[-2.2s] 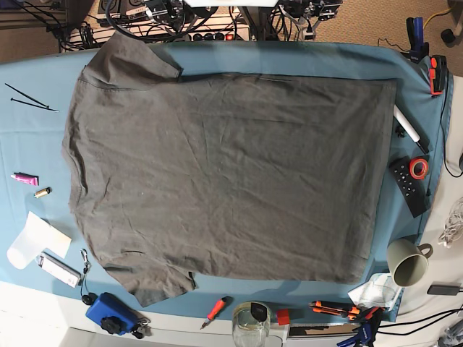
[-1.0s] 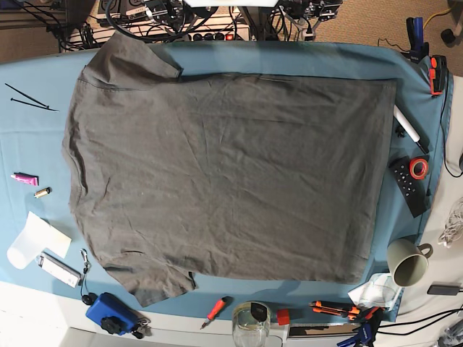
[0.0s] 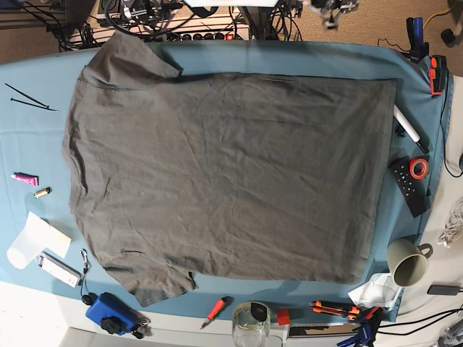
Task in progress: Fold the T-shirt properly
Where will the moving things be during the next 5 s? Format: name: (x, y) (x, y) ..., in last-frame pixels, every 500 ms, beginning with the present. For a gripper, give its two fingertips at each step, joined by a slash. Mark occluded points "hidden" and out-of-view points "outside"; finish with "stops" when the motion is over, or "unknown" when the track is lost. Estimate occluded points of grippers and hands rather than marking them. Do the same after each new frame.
robot's left gripper: (312, 1)/(311, 1) outside outside outside outside outside outside outside outside (378, 12)/(377, 12) (388, 68)/(371, 64)
robot's right gripper: (165, 7)/(165, 7) (147, 2)/(147, 2) outside (129, 21)/(129, 21) (138, 19)/(130, 21) (126, 34)/(106, 38) (76, 59)/(56, 60) (107, 39)/(93, 38) (104, 53)/(90, 53) (115, 52)/(101, 53) (115, 50)/(100, 51)

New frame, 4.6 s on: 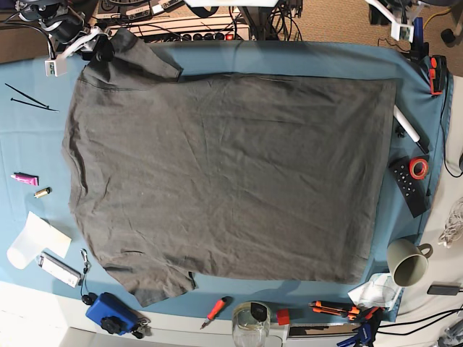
grey T-shirt: (219, 173) (219, 173) (219, 173) (219, 173) (219, 174) (219, 175) (220, 173) (218, 167) (218, 162) (218, 156) (216, 144)
robot's left gripper: (381, 24)/(374, 23) (389, 76)/(371, 72) (397, 91)/(377, 89) (395, 95)/(377, 95) (390, 100)/(379, 100) (386, 99)/(384, 100) (393, 94)/(392, 94) (392, 86)/(391, 86) (394, 77)/(392, 76) (396, 69)/(395, 69) (399, 60)/(398, 60)
robot's right gripper: (114, 51)/(100, 51) (115, 50)/(100, 51) (115, 50)/(100, 50) (115, 49)/(100, 50) (115, 49)/(101, 49) (108, 49)/(107, 50) (113, 44)/(113, 44) (101, 36)/(100, 36) (87, 31)/(87, 31) (84, 33)/(84, 33) (69, 30)/(69, 30)

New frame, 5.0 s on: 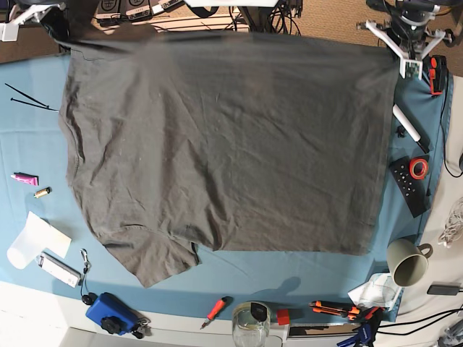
grey T-shirt: (216, 144) (216, 151) (215, 155) (213, 168) (214, 169) (215, 165) (214, 155) (214, 159) (214, 168) (214, 174) (214, 178)
robot's left gripper: (399, 60)/(398, 60) (399, 78)/(397, 78) (400, 89)/(398, 89) (396, 108)/(394, 108) (418, 94)/(416, 94) (411, 99)/(410, 99) (406, 83)/(404, 83) (407, 83)/(405, 83) (405, 110)/(403, 110) (400, 133)/(398, 133) (387, 145)/(385, 145)
robot's right gripper: (69, 30)/(69, 30) (63, 51)/(62, 51) (71, 69)/(70, 69) (51, 91)/(51, 91) (84, 90)/(83, 90) (67, 84)/(66, 84) (61, 65)/(60, 65) (47, 64)/(47, 64) (61, 92)/(60, 92) (61, 113)/(60, 113) (59, 127)/(58, 126)

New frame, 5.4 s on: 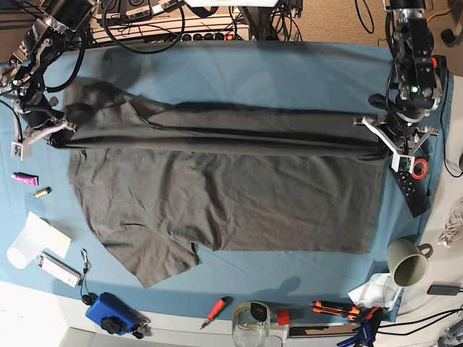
robot's left gripper: (386, 158)/(384, 158) (380, 184)/(378, 184) (385, 181)/(374, 181) (386, 168)/(367, 166) (384, 151)/(366, 149) (384, 147)/(367, 147) (383, 147)/(366, 146) (383, 147)/(365, 146) (372, 147)/(371, 147) (375, 144)/(374, 144) (374, 130)/(373, 129)
robot's right gripper: (62, 135)/(62, 135) (70, 142)/(70, 142) (75, 148)/(65, 146) (76, 166)/(65, 164) (78, 164)/(67, 161) (57, 136)/(49, 132) (76, 110)/(68, 106) (100, 115)/(92, 111) (93, 113)/(92, 112) (88, 112)/(87, 112) (69, 99)/(68, 98)

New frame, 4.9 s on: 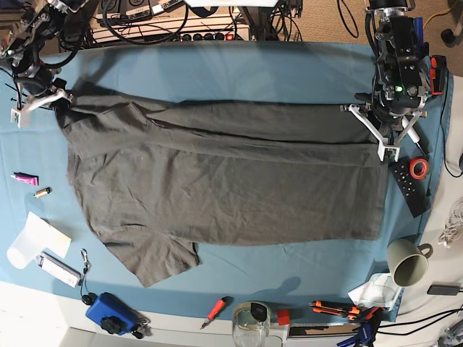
grey T-shirt: (216, 176) (218, 163) (215, 148) (214, 143) (214, 139) stops
white marker with black cap: (409, 129) (413, 127) (417, 124) stops
robot's left gripper: (374, 132)/(373, 132) (388, 115)/(386, 115) (386, 104)/(384, 104) (386, 94)/(385, 93) (393, 95)/(382, 93) (416, 103)/(404, 102) (417, 137)/(405, 136) (413, 133)/(401, 132) (410, 133)/(397, 132) stops
robot's right gripper: (69, 104)/(68, 104) (68, 93)/(67, 93) (52, 73)/(51, 72) (54, 61)/(53, 61) (57, 62)/(48, 60) (54, 79)/(46, 77) (49, 105)/(41, 102) (75, 65)/(68, 63) (101, 57)/(93, 56) (110, 59)/(102, 57) (102, 60)/(94, 57)

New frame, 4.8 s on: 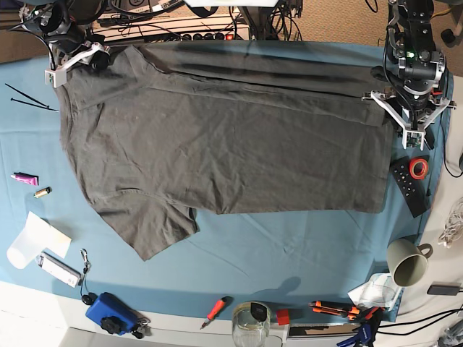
robot's left gripper: (410, 133)/(397, 132) (410, 133)/(397, 132) (410, 133)/(397, 132) (410, 133)/(397, 132) (410, 133)/(397, 132) (410, 133)/(397, 132) (410, 133)/(397, 133) (409, 144)/(396, 143) (405, 174)/(387, 172) (382, 203)/(366, 201) (370, 208)/(355, 205)
robot's right gripper: (110, 59)/(102, 56) (100, 73)/(92, 70) (94, 79)/(90, 77) (89, 95)/(89, 95) (106, 126)/(105, 126) (108, 144)/(107, 144) (122, 152)/(115, 150) (106, 181)/(99, 179) (92, 204)/(83, 201) (75, 212)/(68, 208) (75, 223)/(67, 220)

